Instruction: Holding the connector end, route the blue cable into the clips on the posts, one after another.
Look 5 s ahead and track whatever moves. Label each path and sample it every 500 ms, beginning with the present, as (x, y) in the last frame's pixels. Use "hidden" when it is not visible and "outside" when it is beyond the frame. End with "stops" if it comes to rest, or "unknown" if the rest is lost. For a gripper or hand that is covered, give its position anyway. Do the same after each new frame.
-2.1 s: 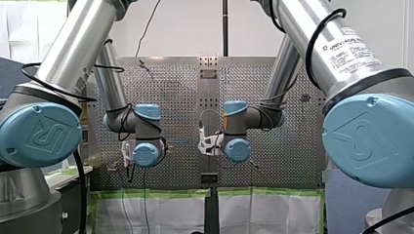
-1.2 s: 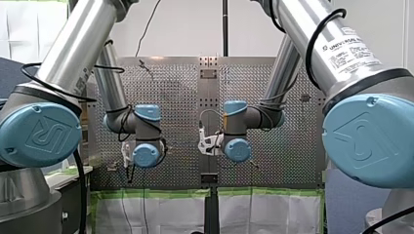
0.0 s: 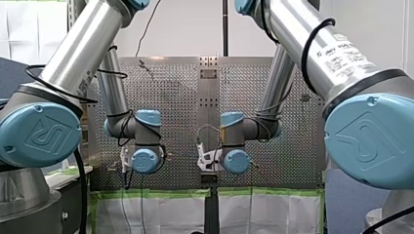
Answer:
thin blue cable: (145, 171) (144, 164) (143, 158) (139, 148) (134, 138) (130, 130) (126, 125) (124, 121) (121, 118) (118, 116) (115, 115)
robot's left gripper: (162, 150) (163, 149) (161, 138) (155, 128) (151, 108) (147, 93) (145, 79) (140, 67) (136, 61) (131, 60) (132, 56)
robot's right gripper: (221, 156) (221, 164) (217, 147) (207, 118) (201, 99) (198, 92) (193, 81) (191, 71) (187, 60) (182, 60) (183, 63)

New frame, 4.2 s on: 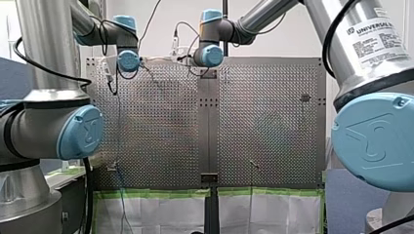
robot's right gripper: (185, 59) (182, 60) (184, 62) (184, 62) (184, 63) (184, 64) (184, 64) (185, 63) (186, 63) (190, 64) (192, 65)

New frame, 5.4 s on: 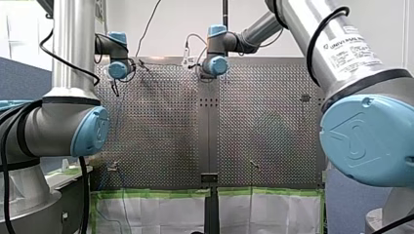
thin blue cable: (118, 119) (119, 119) (119, 120) (120, 120) (122, 120) (124, 120) (126, 120) (126, 118) (126, 116) stops
robot's left gripper: (133, 63) (131, 66) (131, 70) (133, 66) (128, 72) (131, 69) (132, 72) (132, 65) (138, 60) stops

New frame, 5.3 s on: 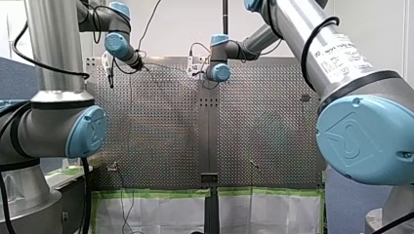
robot's left gripper: (141, 63) (142, 60) (152, 58) (161, 57) (164, 64) (164, 65) (162, 68) (160, 69) (160, 68) (159, 68) (161, 74)
robot's right gripper: (200, 72) (200, 72) (199, 72) (197, 71) (194, 69) (193, 69) (193, 67) (193, 67) (193, 68) (194, 68) (197, 70)

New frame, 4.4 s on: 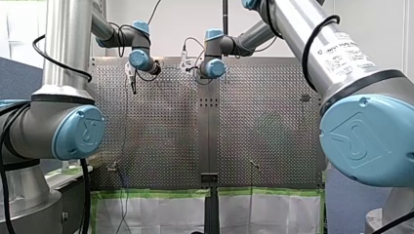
thin blue cable: (126, 119) (126, 120) (126, 120) (123, 118) (120, 112) (118, 105) (118, 94) (120, 83) (125, 75) (131, 69) (139, 68)
robot's left gripper: (159, 68) (160, 70) (165, 79) (170, 85) (174, 96) (179, 111) (183, 119) (188, 138) (192, 155) (197, 154) (206, 165)
robot's right gripper: (193, 68) (197, 70) (198, 77) (201, 87) (208, 101) (213, 118) (219, 142) (225, 153) (229, 158) (235, 165) (245, 170)

